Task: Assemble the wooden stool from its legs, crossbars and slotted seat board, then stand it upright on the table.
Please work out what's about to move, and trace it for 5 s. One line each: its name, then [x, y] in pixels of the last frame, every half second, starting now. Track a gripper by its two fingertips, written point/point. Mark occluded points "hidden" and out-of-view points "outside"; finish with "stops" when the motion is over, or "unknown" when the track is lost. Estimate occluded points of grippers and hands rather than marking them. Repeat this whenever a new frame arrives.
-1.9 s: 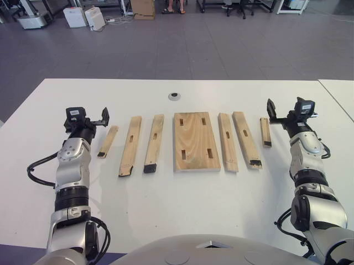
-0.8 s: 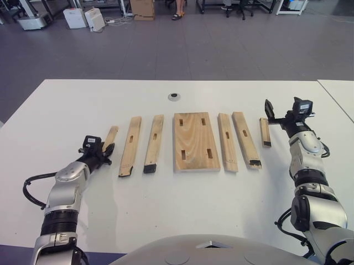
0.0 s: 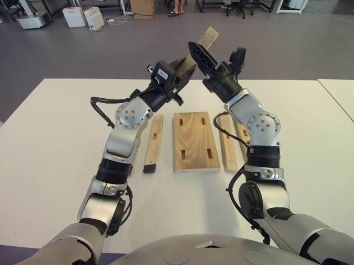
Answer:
short wooden crossbar: [195, 53] [201, 61] [229, 96] [244, 119] [240, 124] [239, 123] [236, 126] [236, 114] [221, 92] [204, 99] [172, 124]
slotted wooden leg: [228, 142] [228, 142] [228, 142] [228, 142] [232, 142] [234, 142] [233, 142] [227, 131] [197, 108] [183, 113] [149, 130]
left gripper: [186, 57]/[196, 65] [191, 63]/[201, 72] [143, 71]/[159, 78] [113, 79]/[132, 84] [111, 82]/[130, 88] [114, 83]/[133, 89] [117, 84]/[136, 89] [143, 90]/[161, 92] [180, 76]/[192, 72] [165, 89]/[176, 86] [131, 111]/[142, 107]
right gripper: [189, 42]/[199, 44] [200, 38]/[211, 40] [231, 77]/[240, 80] [248, 104]/[257, 107] [238, 109]/[246, 110] [229, 125]/[242, 123] [226, 141]/[241, 137] [222, 134]/[236, 128] [196, 118]/[211, 107] [194, 124]/[204, 108] [218, 162]/[224, 147]

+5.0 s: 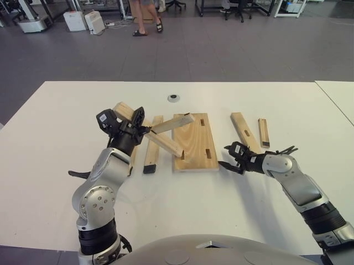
short wooden crossbar: [172, 124] [178, 129] [183, 134] [185, 137] [185, 138] [199, 141] [210, 143] [210, 143] [210, 143] [210, 143] [213, 144]
slotted wooden leg: [149, 130] [152, 129] [155, 128] [156, 128] [156, 129] [168, 134] [179, 139] [179, 139] [179, 139] [179, 139] [182, 140]
slotted wooden leg with black tip: [154, 144] [154, 144] [154, 144] [154, 144] [154, 144] [154, 144] [154, 144] [168, 118] [191, 75] [230, 77] [254, 118]
slotted wooden seat board: [194, 142] [191, 143] [187, 144] [186, 144] [186, 144] [194, 145] [201, 146] stops
left gripper: [131, 111]/[142, 107] [138, 110]/[151, 107] [146, 108]/[159, 107] [147, 101]/[163, 99] [144, 90]/[164, 86] [140, 101]/[161, 101] [142, 126]/[160, 128] [159, 119]/[173, 124] [176, 80]/[189, 89] [176, 54]/[192, 71] [153, 58]/[177, 77]
right gripper: [218, 162]/[224, 147] [213, 160]/[219, 146] [208, 159]/[214, 145] [206, 157]/[213, 143] [206, 155]/[214, 142] [227, 126]/[239, 115] [239, 105]/[254, 97] [228, 83]/[241, 77] [217, 40]/[230, 38] [241, 45]/[253, 47] [267, 90]/[279, 93]

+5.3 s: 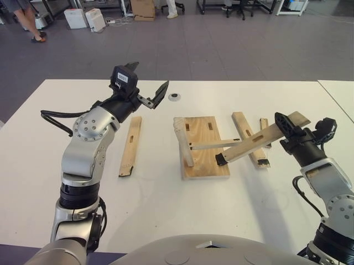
short wooden crossbar: [215, 144] [217, 142] [219, 139] [221, 139] [221, 140] [221, 138] [221, 136] [220, 136] [218, 136] [215, 136] [207, 135]
slotted wooden leg: [184, 141] [187, 141] [191, 141] [195, 142] [198, 143] [197, 142] [196, 140] [194, 138] [191, 137] [186, 136] [177, 135]
slotted wooden leg with black tip: [262, 139] [256, 133] [250, 128] [248, 128] [248, 129] [248, 126] [247, 123] [248, 125] [247, 126] [245, 127] [238, 129]
slotted wooden seat board: [203, 147] [204, 146] [205, 144] [203, 145] [203, 145] [202, 145] [201, 144] [202, 141] [201, 140] [200, 139] [197, 138]
left gripper: [139, 62]/[169, 81] [158, 65]/[188, 85] [177, 68]/[207, 89] [173, 70]/[203, 88] [175, 76]/[206, 95] [177, 53]/[214, 74] [179, 22]/[221, 45] [185, 57]/[220, 79] [181, 65]/[213, 87] [152, 44]/[187, 62] [141, 52]/[179, 64]
right gripper: [275, 113]/[287, 116] [261, 109]/[272, 109] [247, 105]/[257, 102] [246, 105]/[255, 102] [246, 105]/[255, 103] [256, 64]/[269, 63] [269, 12]/[288, 13] [241, 55]/[256, 51] [249, 62]/[264, 57] [258, 73]/[274, 71] [257, 83]/[275, 83]

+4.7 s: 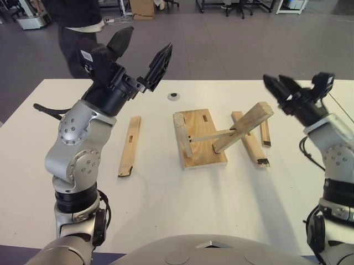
short wooden crossbar: [212, 135] [204, 135] [172, 137] [169, 136] [161, 122] [160, 115] [169, 104] [177, 96] [184, 96] [193, 98] [195, 99]
short wooden crossbar: [265, 132] [265, 132] hidden hidden [264, 131] [266, 132] [266, 132] [265, 132] [266, 132] [266, 132] [270, 116]
slotted wooden leg: [183, 134] [173, 135] [148, 120] [145, 118] [155, 103] [162, 96] [178, 89] [193, 85] [204, 88] [215, 93] [218, 94]
slotted wooden leg with black tip: [243, 128] [235, 130] [196, 145] [191, 149] [160, 137] [150, 129] [154, 114] [157, 100] [162, 97] [170, 96] [172, 97]
slotted wooden seat board: [200, 138] [196, 138] [185, 144] [187, 144] [187, 144] [188, 144] [192, 139] [194, 137] [195, 140] [196, 144] [199, 146]
left gripper: [133, 26]/[171, 43] [147, 70]/[184, 78] [75, 0]/[136, 0] [117, 118]/[140, 139] [126, 108]/[144, 129] [139, 119]/[159, 143] [152, 119]/[171, 142] [159, 119]/[175, 139] [161, 126]/[176, 146] [161, 130]/[175, 151] [167, 86]/[194, 102]
right gripper: [263, 75]/[279, 75] [252, 88]/[272, 89] [199, 116]/[214, 102] [218, 115]/[233, 107] [225, 135]/[231, 119] [212, 130]/[216, 116] [201, 128]/[208, 113] [210, 133]/[216, 116] [230, 132]/[238, 121] [254, 130]/[267, 128] [265, 117]/[276, 117]

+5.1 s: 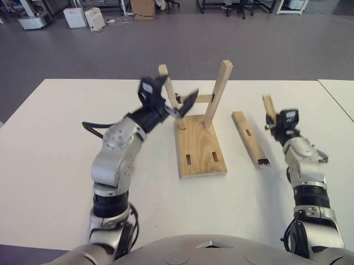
short wooden crossbar: [271, 112] [195, 26] [191, 26] [161, 66] [131, 105] [114, 129] [115, 129] [120, 130] [115, 130] [90, 7] [151, 37]
slotted wooden leg: hidden [131, 146] [131, 146] [131, 146] [131, 146] [129, 146] [125, 148] [123, 149] [122, 150] [125, 22] [174, 54]
left gripper: [168, 75]/[199, 89] [196, 11]/[211, 7] [181, 1]/[195, 0] [150, 47]/[162, 45] [119, 93]/[128, 90] [103, 125]/[112, 121] [112, 134]/[121, 133] [113, 147]/[126, 149] [112, 153]/[126, 155] [107, 51]/[131, 56] [150, 73]/[168, 84]
right gripper: [267, 114]/[277, 114] [194, 46]/[209, 26] [191, 45]/[205, 30] [209, 70]/[223, 58] [226, 95]/[241, 86] [236, 111]/[251, 102] [234, 111]/[249, 102] [232, 111]/[247, 102] [231, 110]/[246, 102] [188, 6]/[199, 7] [194, 22]/[207, 23]

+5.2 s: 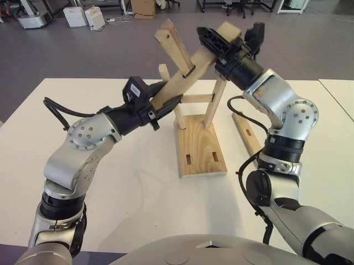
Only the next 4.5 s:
short wooden crossbar: [175, 49] [217, 119] [231, 128] [233, 133] [223, 135] stops
slotted wooden leg: [194, 67] [232, 130] [249, 135] [257, 134] [253, 126] stops
slotted wooden leg: [251, 139] [251, 139] [251, 139] [250, 140] [250, 140] [250, 139] [249, 139] [279, 78] [249, 11] [204, 8]
left gripper: [168, 82]/[183, 96] [178, 107]/[195, 126] [158, 102]/[181, 118] [145, 99]/[171, 112] [144, 99]/[170, 111] [146, 98]/[170, 110] [146, 97]/[170, 109] [150, 57]/[177, 59] [151, 7]/[175, 4] [147, 0]/[166, 0]
right gripper: [197, 28]/[210, 29] [245, 100]/[256, 103] [262, 108]/[273, 111] [264, 107]/[275, 109] [250, 98]/[259, 97] [245, 108]/[256, 105] [245, 132]/[257, 129] [272, 95]/[291, 91] [248, 40]/[268, 23] [209, 38]/[228, 11]

